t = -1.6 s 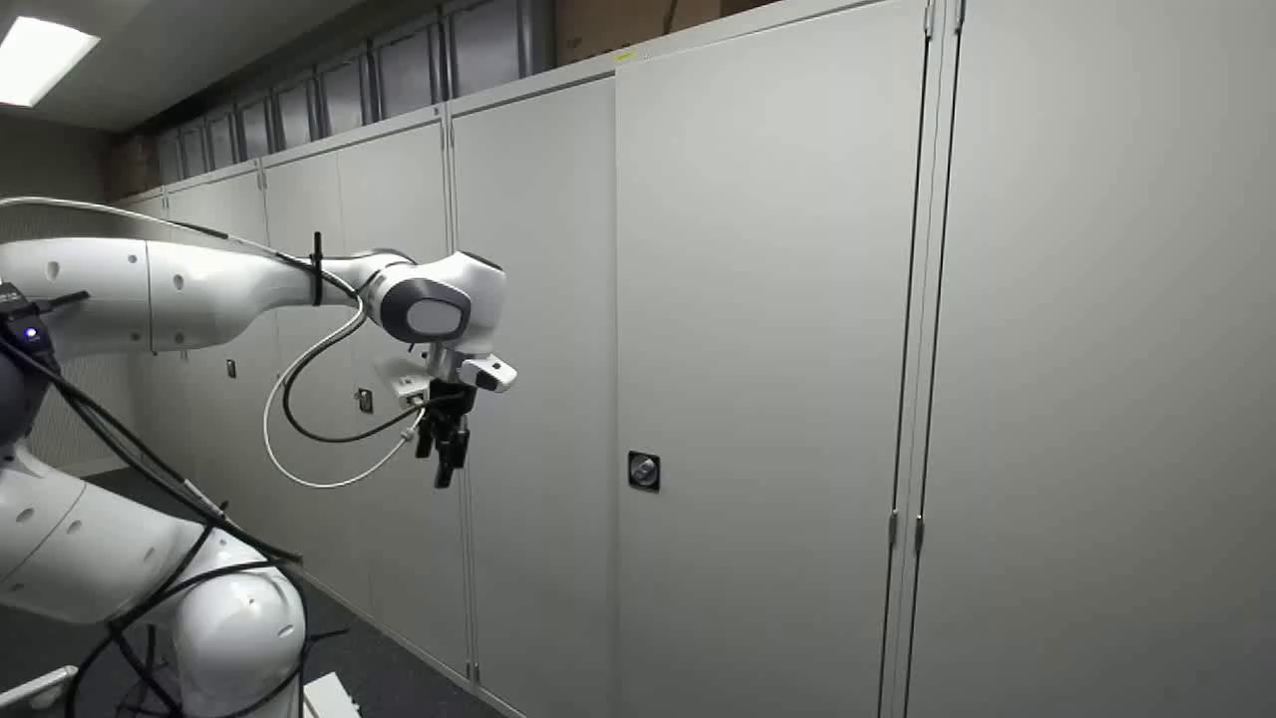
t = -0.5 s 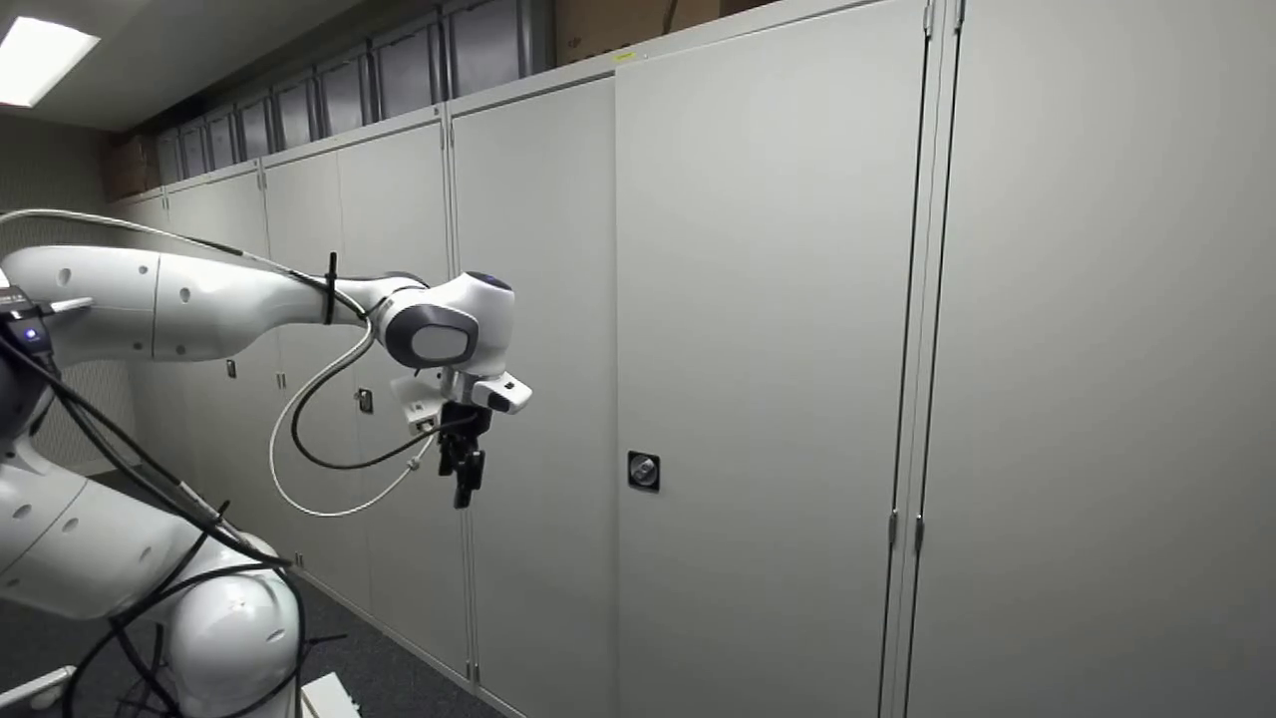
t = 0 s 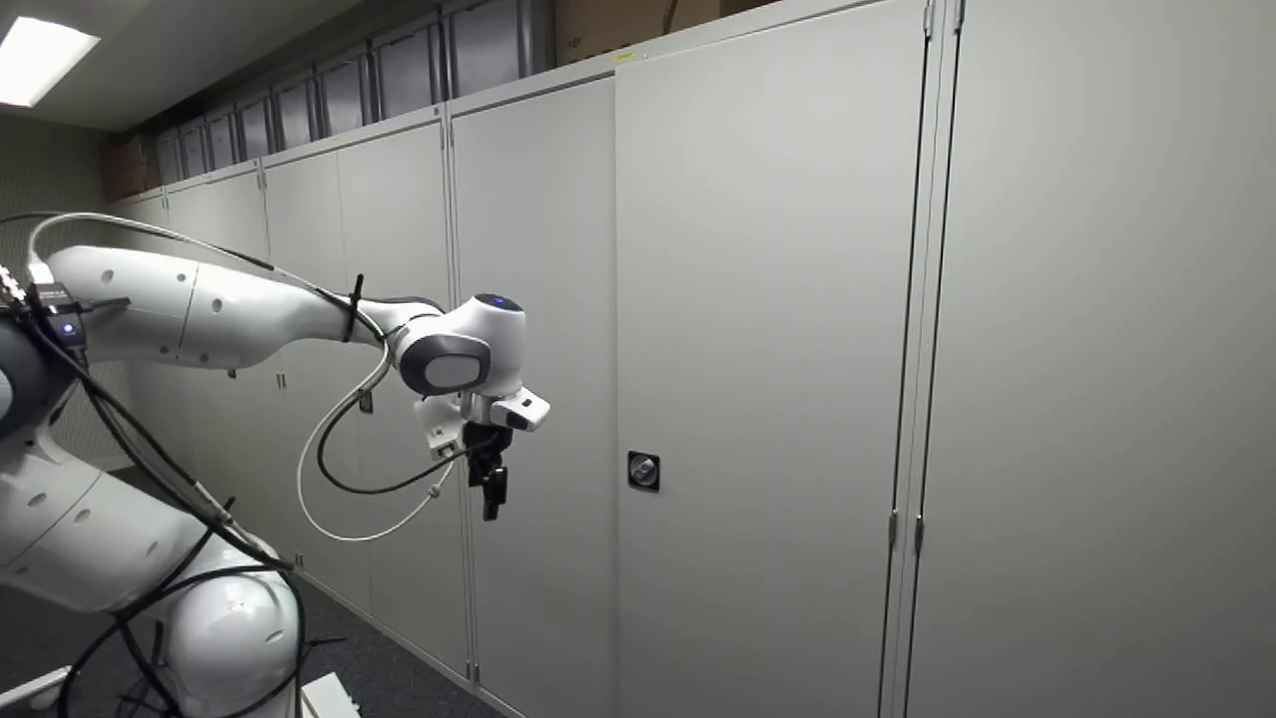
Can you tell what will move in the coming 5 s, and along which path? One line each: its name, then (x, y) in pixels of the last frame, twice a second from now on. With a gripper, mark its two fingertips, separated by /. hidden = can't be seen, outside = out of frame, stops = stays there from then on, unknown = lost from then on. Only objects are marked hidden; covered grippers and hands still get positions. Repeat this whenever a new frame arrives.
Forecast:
gripper: (492, 518)/(477, 487) (524, 523)/(509, 491) (548, 530)/(529, 500) (567, 527)/(544, 500) (581, 520)/(559, 494) (587, 519)/(566, 492) (587, 528)/(567, 500) (590, 524)/(569, 496) (600, 512)/(579, 486) (606, 503)/(586, 476) (614, 499)/(594, 473)

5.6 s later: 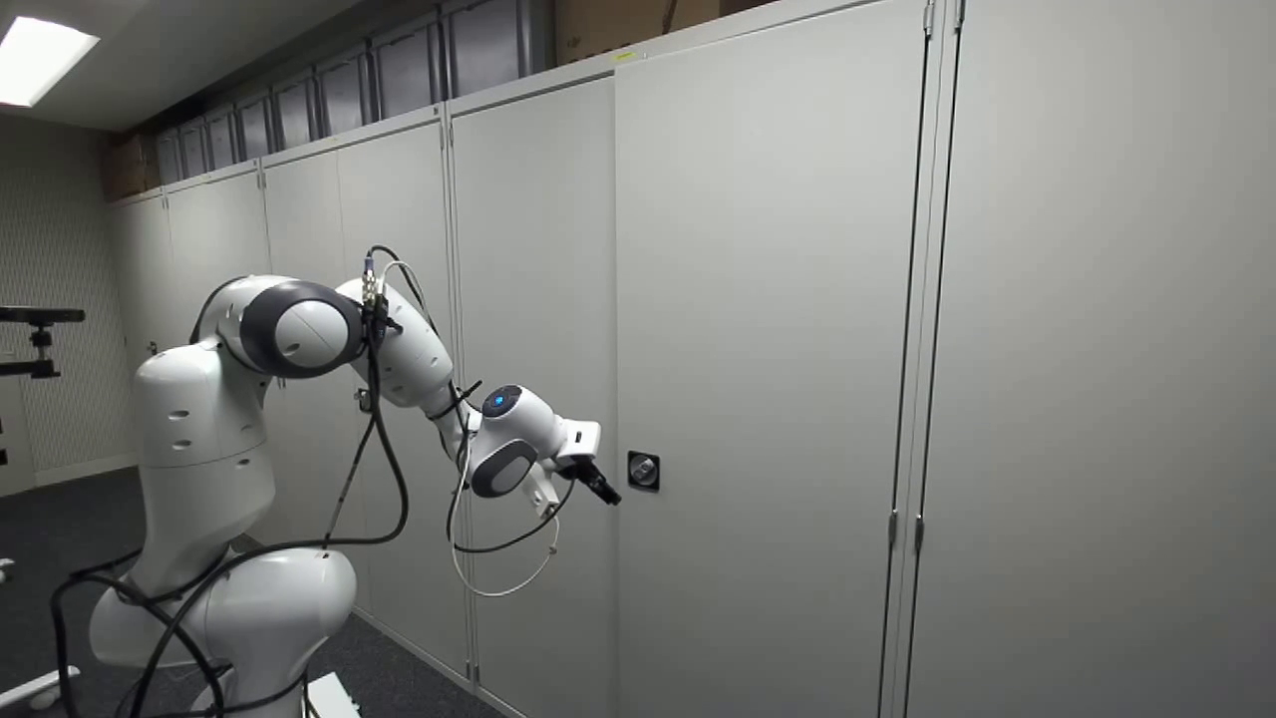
gripper: (619, 498)/(597, 474) (622, 499)/(601, 474) (621, 502)/(600, 477) (623, 505)/(603, 482) (630, 500)/(609, 479) (639, 503)/(618, 483) (646, 508)/(625, 486) (651, 510)/(628, 489) (665, 489)/(641, 469) stops

